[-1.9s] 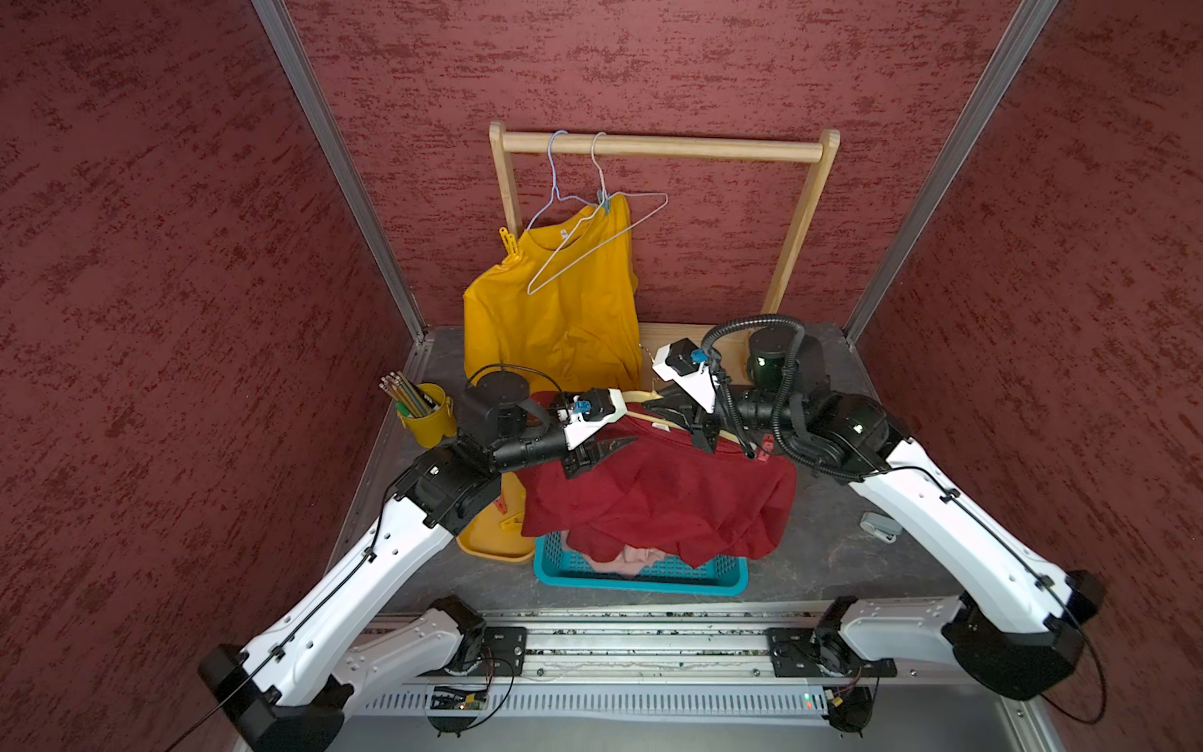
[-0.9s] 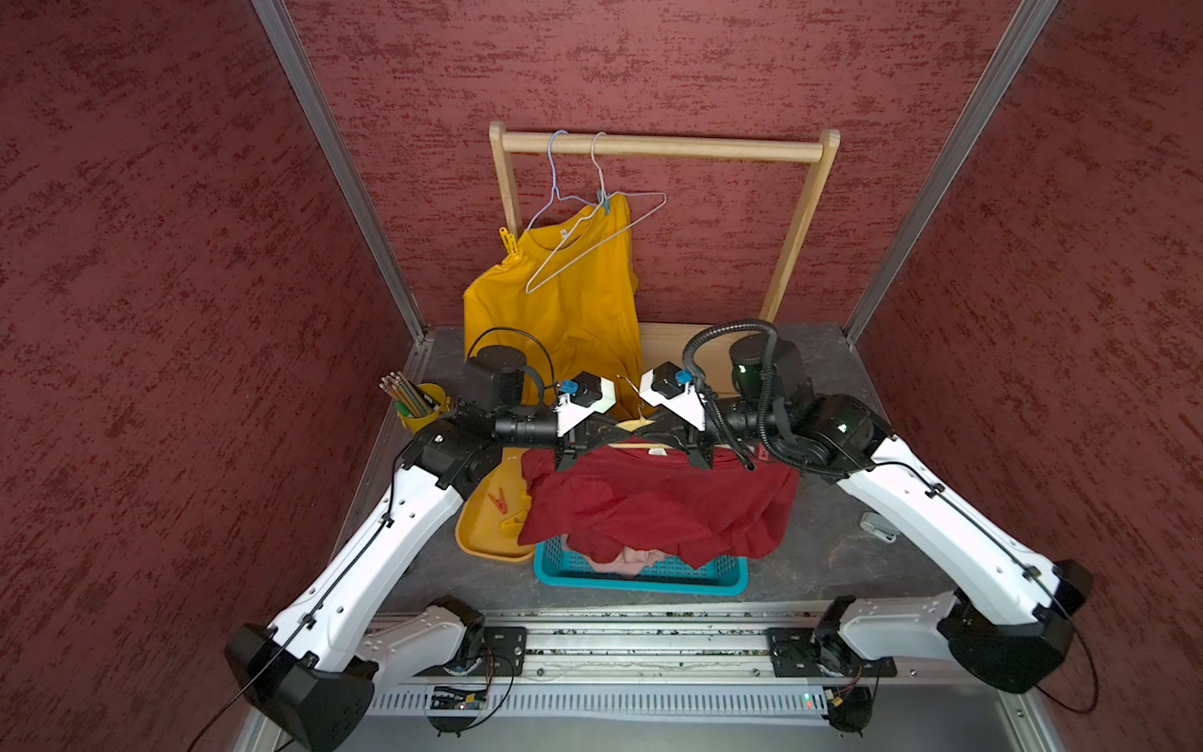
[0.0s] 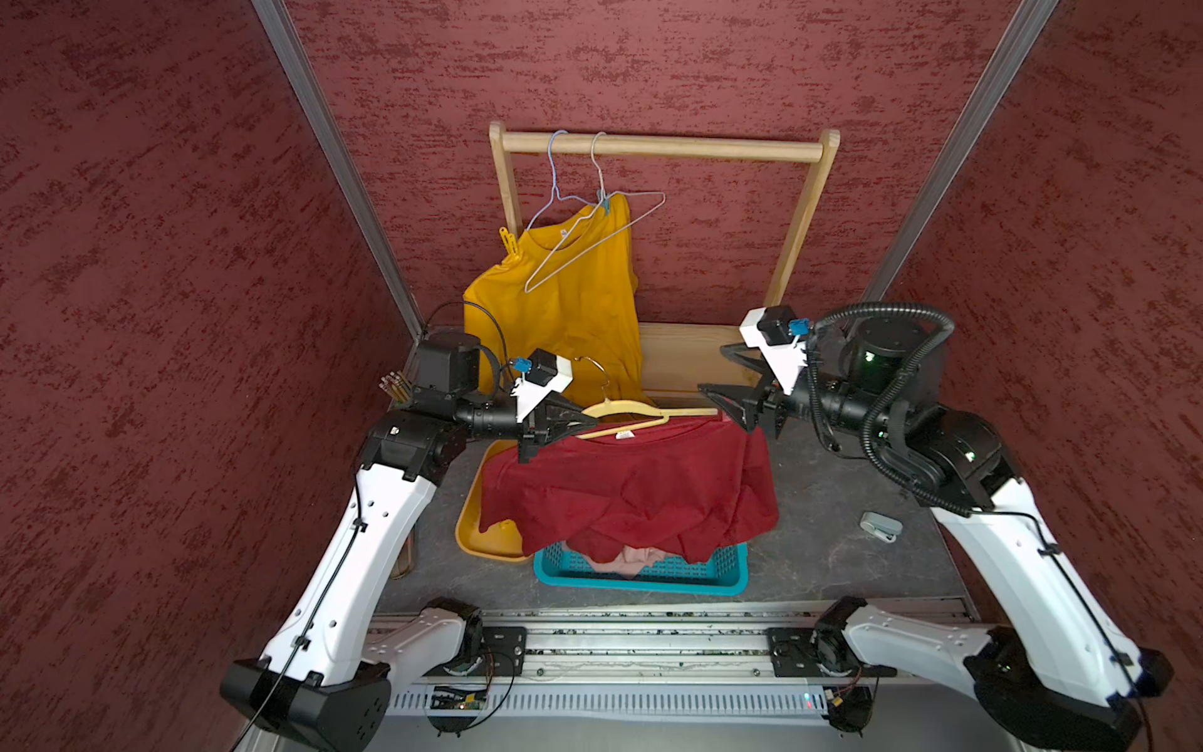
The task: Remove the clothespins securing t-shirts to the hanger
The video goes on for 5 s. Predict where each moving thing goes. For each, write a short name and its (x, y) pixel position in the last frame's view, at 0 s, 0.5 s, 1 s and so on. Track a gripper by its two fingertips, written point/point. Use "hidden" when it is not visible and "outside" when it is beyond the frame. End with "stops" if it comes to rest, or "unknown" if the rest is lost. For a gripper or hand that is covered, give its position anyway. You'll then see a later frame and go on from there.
red t-shirt: (633, 489) (633, 494) (633, 496) (632, 496) (637, 496) (639, 495) (633, 499) (633, 501) (637, 500) (644, 513) (641, 517)
pale yellow plastic hanger: (630, 417) (629, 427) (628, 432) (628, 432) (630, 432) (631, 432) (628, 437) (629, 440) (634, 443) (655, 460) (658, 467)
red clothespin: (726, 410) (724, 413) (724, 417) (722, 427) (724, 429) (726, 419) (726, 420) (726, 437) (729, 438) (726, 420) (714, 422)
robot's left gripper: (595, 417)/(596, 419) (589, 430)/(589, 431) (589, 431)/(589, 433) (589, 433)/(589, 435) (595, 434)/(595, 435) (592, 434)/(592, 436) (591, 439)/(591, 440) (590, 441)/(591, 443) (597, 445)/(597, 446) (627, 455)/(627, 457) (636, 455)/(642, 471)
robot's right gripper: (700, 387)/(720, 352) (704, 416)/(720, 381) (705, 429)/(709, 411) (706, 423)/(708, 415) (707, 414)/(710, 406) (706, 413)/(709, 403) (711, 429)/(717, 398) (709, 428)/(710, 420) (708, 418)/(709, 414) (714, 392)/(716, 387) (704, 395)/(706, 392)

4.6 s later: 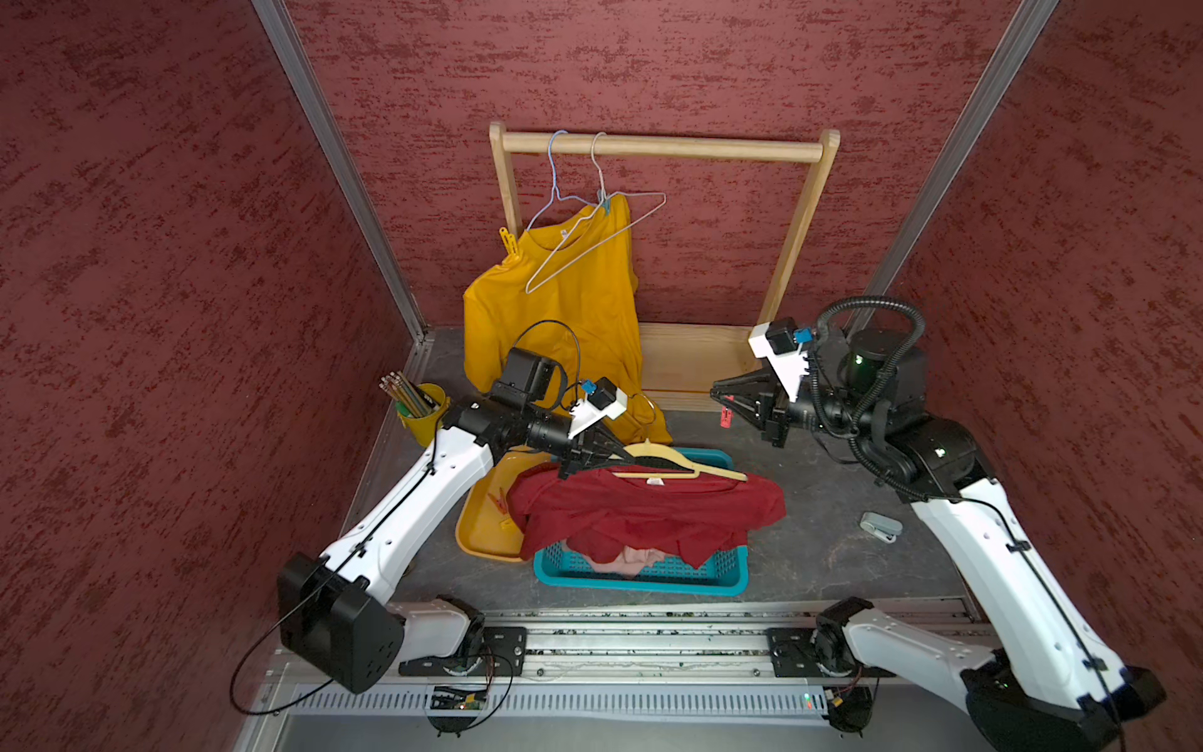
pale yellow plastic hanger: (658, 462) (658, 468) (664, 469) (666, 470) (664, 470) (660, 470) (660, 470) (660, 470) (660, 470) (665, 463) (679, 442)
red clothespin: (726, 417) (712, 423) (696, 431) (683, 432) (684, 425) (637, 413) (518, 442) (504, 493) (502, 508) (503, 501) (507, 493)
robot's left gripper: (633, 458)/(633, 460) (632, 450)/(640, 470) (624, 417)/(640, 442) (674, 431)/(689, 451) (679, 430)/(682, 433) (638, 421)/(641, 423) (519, 447)/(523, 447) (493, 480)/(510, 470) (494, 475)/(514, 465) (495, 462)/(516, 454) (559, 418)/(579, 430)
robot's right gripper: (712, 392)/(714, 388) (702, 397)/(705, 395) (694, 411)/(697, 411) (678, 413)/(679, 414) (676, 411)/(680, 413) (676, 404)/(688, 407) (652, 417)/(668, 420) (643, 426)/(659, 430) (633, 425)/(649, 429) (639, 421)/(639, 421) (662, 369)/(662, 369)

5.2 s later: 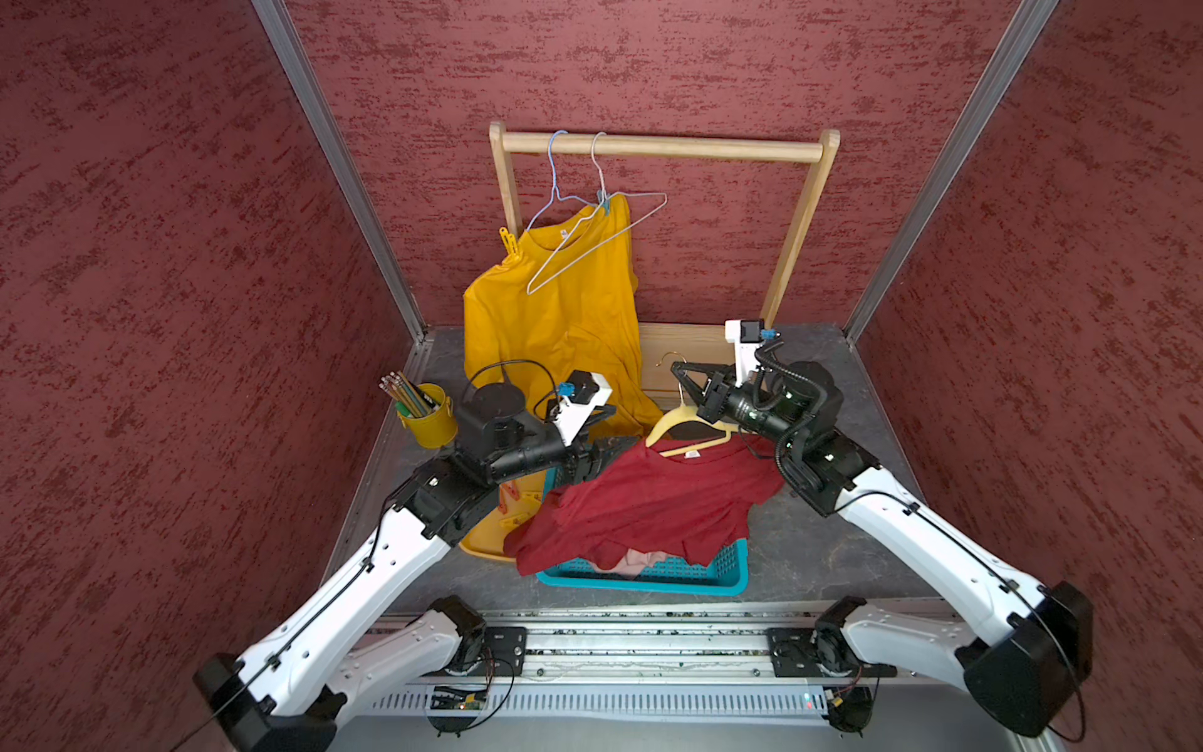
red t-shirt: (649, 504) (657, 502) (652, 494) (628, 475) (626, 480) (624, 486) (620, 491) stops
pale yellow plastic hanger: (686, 432) (687, 427) (667, 415) (642, 397) (640, 406) (639, 416) (634, 425) (628, 432) stops
robot's left gripper: (616, 410)/(634, 438) (645, 442)/(656, 466) (622, 445)/(623, 447) (579, 432)/(580, 434) (580, 444)/(581, 446) (576, 452)/(577, 454) (562, 462)/(563, 464) (559, 470)/(559, 472) stops
robot's right gripper: (674, 364)/(675, 364) (682, 365)/(682, 364) (682, 375)/(691, 360) (734, 366)/(768, 338) (723, 403)/(755, 371) (722, 414)/(753, 382) (733, 427)/(765, 396) (728, 438)/(758, 410) (722, 422)/(727, 417) (741, 416)/(741, 416) (746, 406)/(746, 405)

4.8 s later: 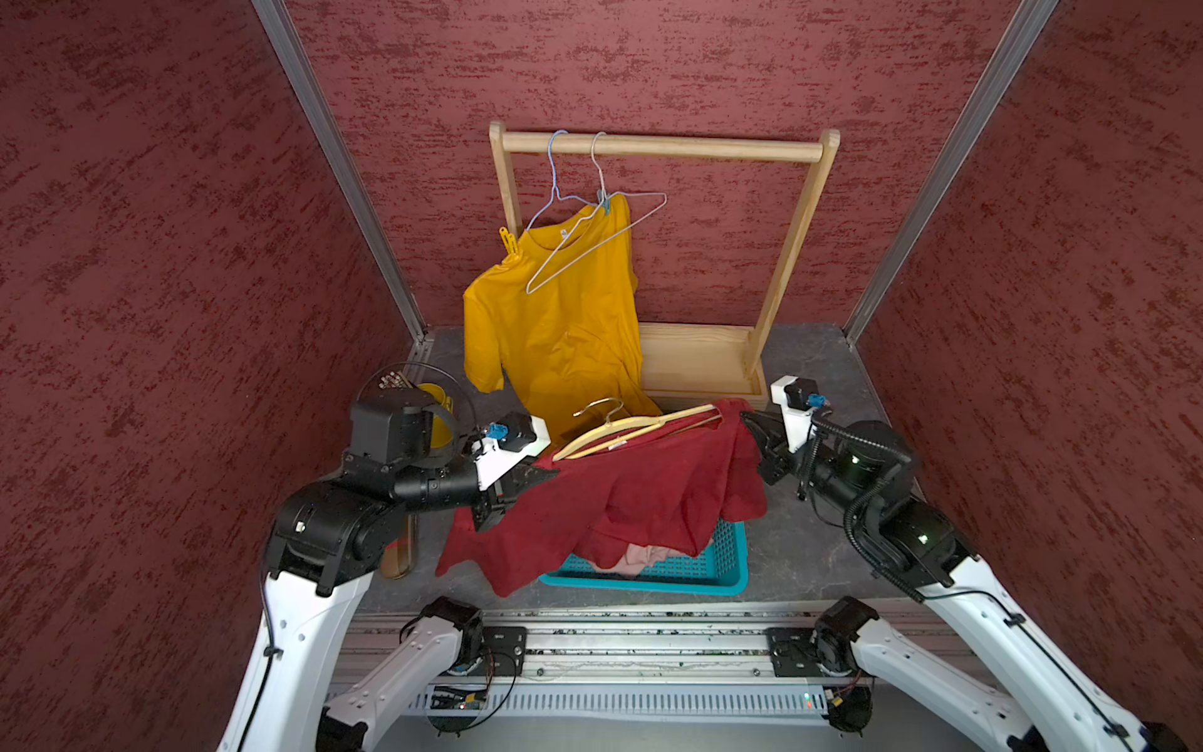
pale yellow plastic hanger: (624, 432) (621, 430) (618, 427) (620, 428) (622, 429) (630, 426) (651, 411) (689, 406) (739, 403) (765, 408) (764, 420)
robot's left gripper: (555, 468)/(555, 470) (555, 468)/(555, 470) (544, 469)/(545, 471) (542, 472)/(542, 474) (541, 472)/(542, 474) (543, 470)/(544, 472) (551, 452)/(552, 454) (578, 438)/(579, 441) (644, 426)/(645, 428) (682, 415)/(683, 417) (683, 425)/(683, 427)
robot's right gripper: (743, 412)/(743, 412) (745, 398)/(745, 398) (740, 375)/(740, 375) (730, 384)/(730, 384) (729, 390)/(729, 390) (731, 395)/(731, 395) (726, 412)/(726, 412) (744, 410)/(750, 410) (831, 388)/(850, 389) (930, 390)/(970, 394) (799, 413)/(831, 384)

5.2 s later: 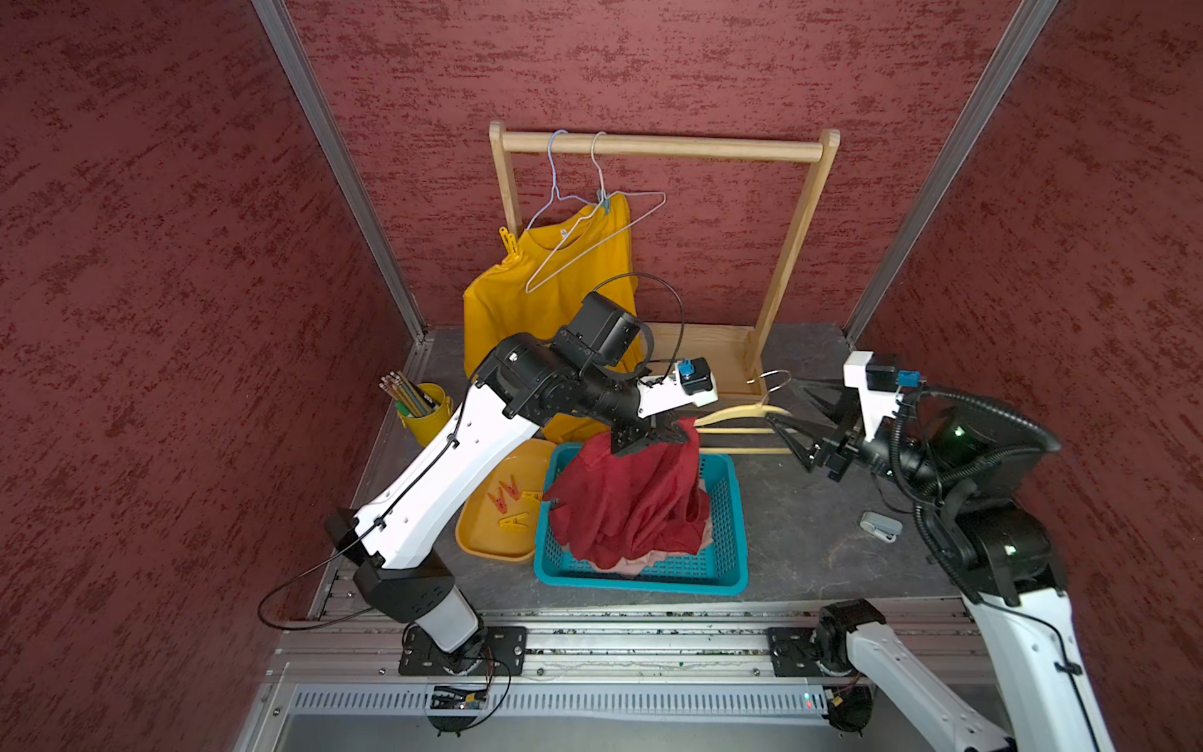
pale yellow plastic hanger: (761, 425) (761, 440) (761, 455) (763, 469) (771, 473) (769, 472) (765, 470) (752, 473) (718, 493) (718, 491) (765, 491)
robot's left gripper: (684, 435)/(684, 437) (683, 441)/(683, 443) (683, 442)/(683, 444) (682, 449)/(683, 452) (684, 412)/(687, 437) (660, 404)/(668, 444) (598, 394)/(613, 426) (580, 396)/(597, 425) (584, 408)/(600, 435) stops
robot's right gripper: (767, 414)/(789, 383) (748, 426)/(765, 396) (748, 429)/(751, 420) (748, 450)/(749, 447) (760, 451)/(761, 448) (765, 443)/(766, 441) (750, 435)/(751, 433) (714, 453)/(715, 451) (675, 472)/(676, 471) (671, 468)/(672, 467) (715, 464)/(716, 462)

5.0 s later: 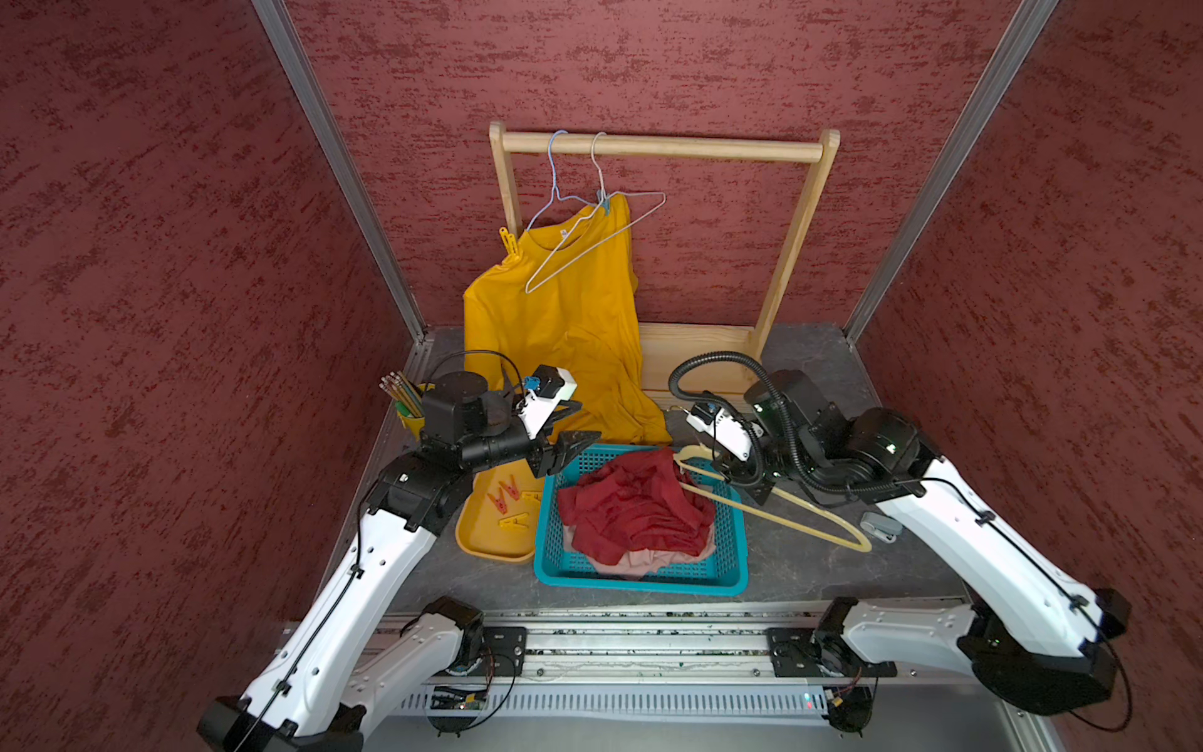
pale yellow plastic hanger: (765, 491) (766, 488) (757, 491) (764, 486) (772, 484) (778, 479) (773, 479) (760, 479) (769, 476) (773, 458) (752, 444)
robot's left gripper: (582, 407)/(598, 434) (579, 402)/(596, 430) (600, 413)/(614, 441) (648, 446)/(651, 456) (620, 438)/(620, 439) (591, 427)/(605, 453) (594, 428)/(608, 458) (620, 441)/(624, 449) (594, 447)/(594, 447) (586, 445)/(602, 477) (602, 412)/(618, 442)
robot's right gripper: (715, 464)/(716, 462) (736, 439)/(738, 437) (711, 465)/(712, 462) (711, 461)/(712, 459) (729, 459)/(730, 456) (748, 453)/(749, 450) (744, 451)/(745, 448) (727, 452)/(728, 450) (746, 453)/(747, 450) (771, 428)/(773, 426) (718, 410)/(720, 408)

